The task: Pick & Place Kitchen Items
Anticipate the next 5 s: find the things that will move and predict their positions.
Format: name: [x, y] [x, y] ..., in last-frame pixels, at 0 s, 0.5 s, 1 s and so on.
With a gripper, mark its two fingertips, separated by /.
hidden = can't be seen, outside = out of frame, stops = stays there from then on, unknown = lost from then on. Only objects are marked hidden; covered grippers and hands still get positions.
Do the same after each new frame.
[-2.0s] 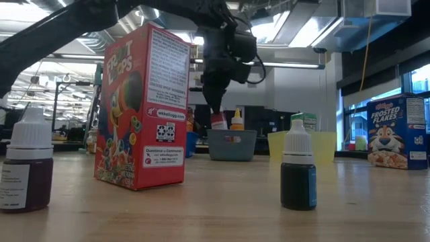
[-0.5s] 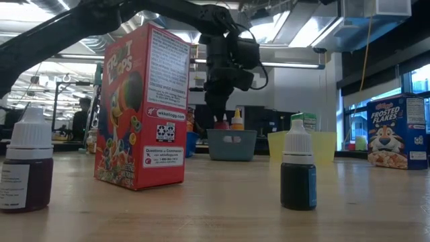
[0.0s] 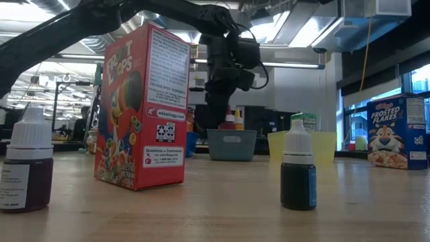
robot's left gripper: [219, 129]/[222, 127] [218, 124]/[221, 121] [210, 96]/[212, 92] [211, 48]/[211, 38] outside outside outside outside outside outside outside
robot's right gripper: outside/[322, 2] outside/[323, 2] outside/[322, 1] outside outside outside outside outside outside outside outside

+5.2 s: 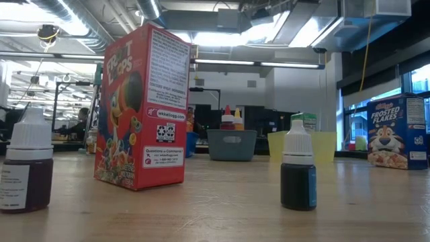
robot's left gripper: outside outside [189, 8]/[185, 22] [192, 12]/[188, 26] [199, 15]/[194, 27] stops

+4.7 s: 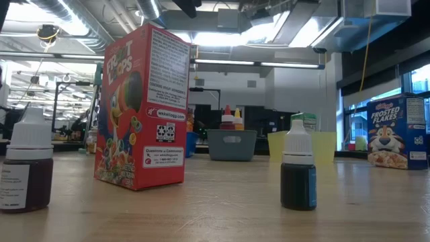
red rectangular tin: hidden hidden hidden hidden hidden hidden hidden hidden hidden [317, 18] [266, 2]
robot's left gripper: [200, 15]/[195, 27] [200, 15]/[195, 27] [200, 15]/[195, 26] [201, 15]/[197, 26] [201, 15]/[197, 26] [202, 15]/[197, 26] [186, 22]/[170, 27] outside outside outside outside
robot's right gripper: outside outside outside outside outside outside outside outside outside/[377, 12] outside/[318, 2] outside

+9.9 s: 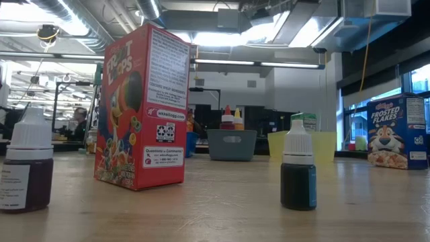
red rectangular tin: hidden [173, 2] [174, 27] hidden hidden hidden [179, 102] [182, 117] [182, 119] [183, 122] [184, 126]
robot's left gripper: outside outside [177, 31]/[176, 26] [174, 65]/[174, 61] [168, 73]/[169, 69] [178, 95]/[180, 93] [176, 109]/[177, 107] [175, 117]/[175, 116] [175, 121]/[175, 120] [174, 124]/[174, 123] [173, 128]/[173, 128]

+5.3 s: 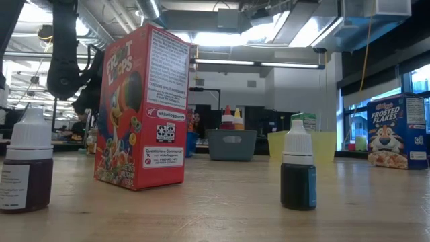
robot's left gripper: [173, 128]/[173, 128] [173, 128]/[173, 128] [172, 131]/[172, 130] [172, 131]/[172, 130] [172, 131]/[172, 130] [172, 131]/[172, 130] [175, 123]/[176, 122] [183, 96]/[182, 93] [184, 50]/[179, 44] [190, 25]/[186, 16] [183, 9]/outside

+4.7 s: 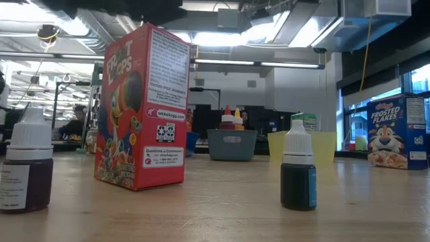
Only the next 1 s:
robot's left gripper: [189, 19]/[184, 11] [180, 12]/outside [179, 9]/outside

